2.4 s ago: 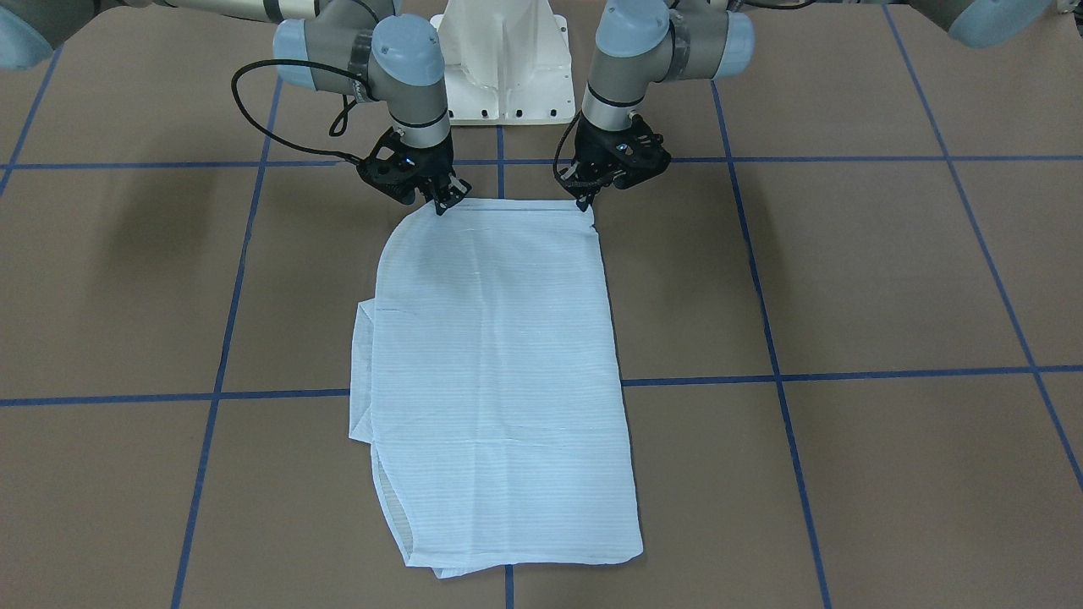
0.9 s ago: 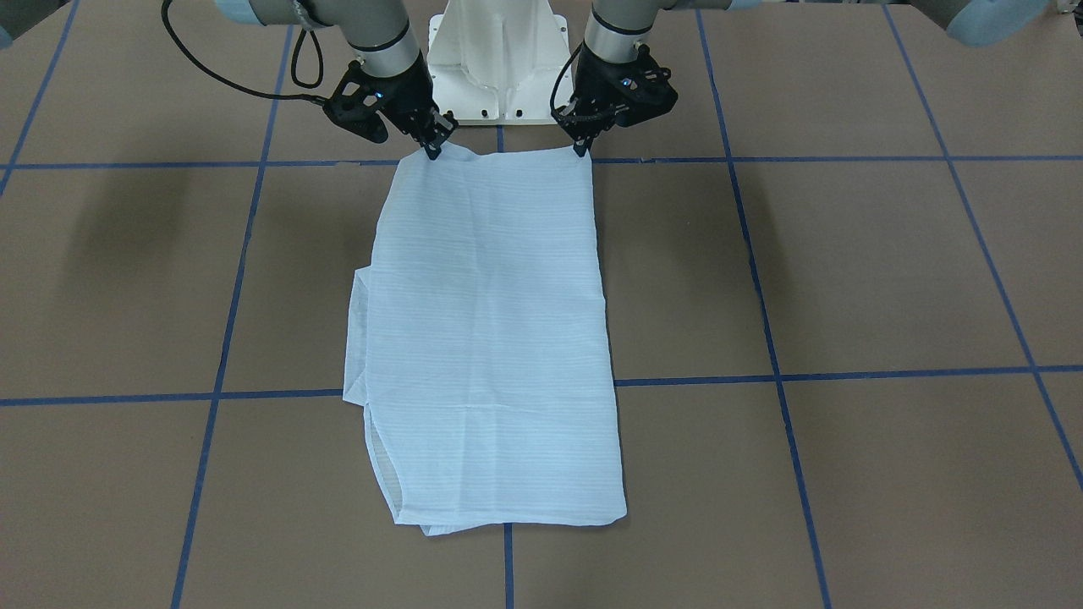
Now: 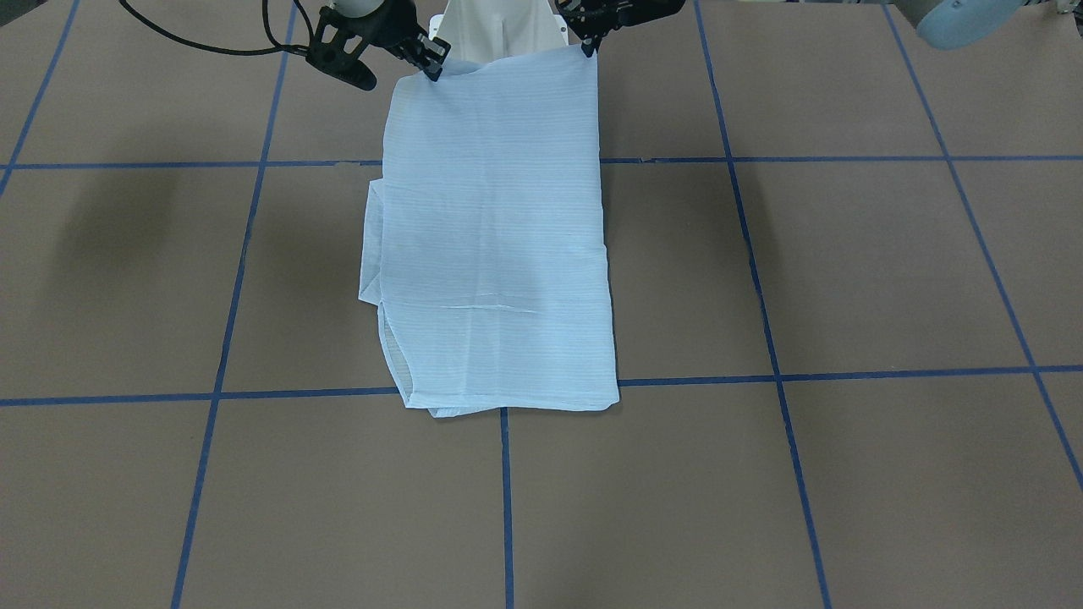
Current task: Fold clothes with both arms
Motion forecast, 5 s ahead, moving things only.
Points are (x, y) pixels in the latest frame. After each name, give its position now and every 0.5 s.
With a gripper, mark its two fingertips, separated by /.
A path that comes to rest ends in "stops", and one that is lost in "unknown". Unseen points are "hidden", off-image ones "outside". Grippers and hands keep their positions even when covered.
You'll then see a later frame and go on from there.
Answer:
light blue shirt: (492, 240) (494, 266) (496, 293) (498, 313) (498, 318) stops
robot's left gripper: (589, 60)/(589, 61) (603, 112)/(602, 112) (597, 185)/(596, 185) (603, 282)/(602, 282) (613, 341)/(613, 341) (607, 347)/(606, 348) (647, 349)/(607, 366) (707, 352)/(653, 373) (932, 321)/(862, 326) outside outside
robot's right gripper: (435, 84)/(434, 84) (429, 148)/(428, 148) (421, 224)/(421, 223) (445, 302)/(444, 301) (444, 357)/(443, 357) (455, 379)/(431, 365) (468, 389)/(412, 360) (488, 364)/(427, 349) (299, 396)/(226, 399) (12, 371)/outside outside

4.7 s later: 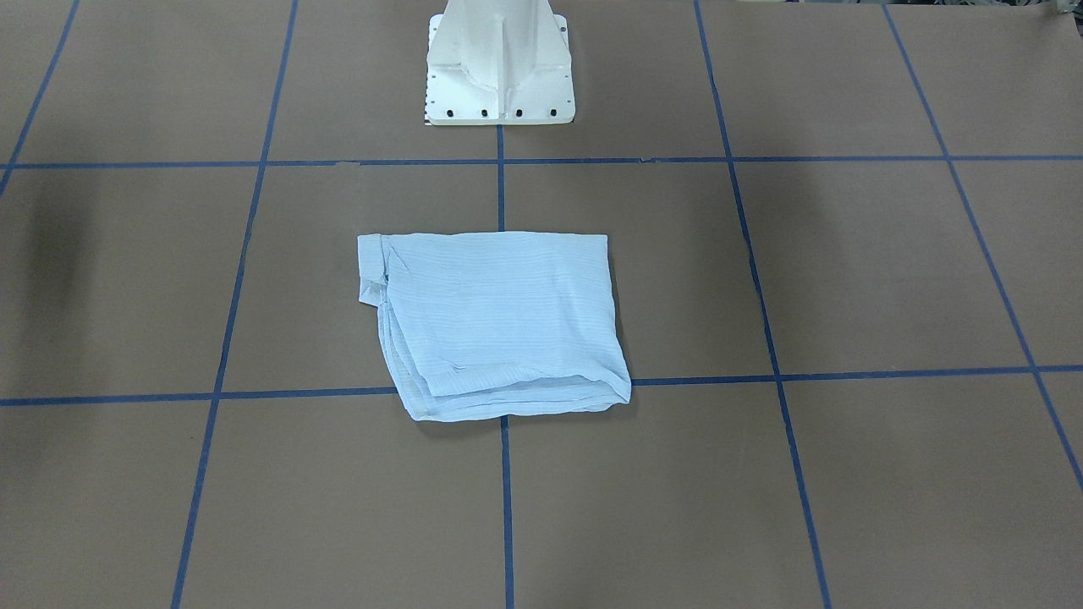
robot's left gripper: outside outside outside outside outside outside/(1081, 187) stops

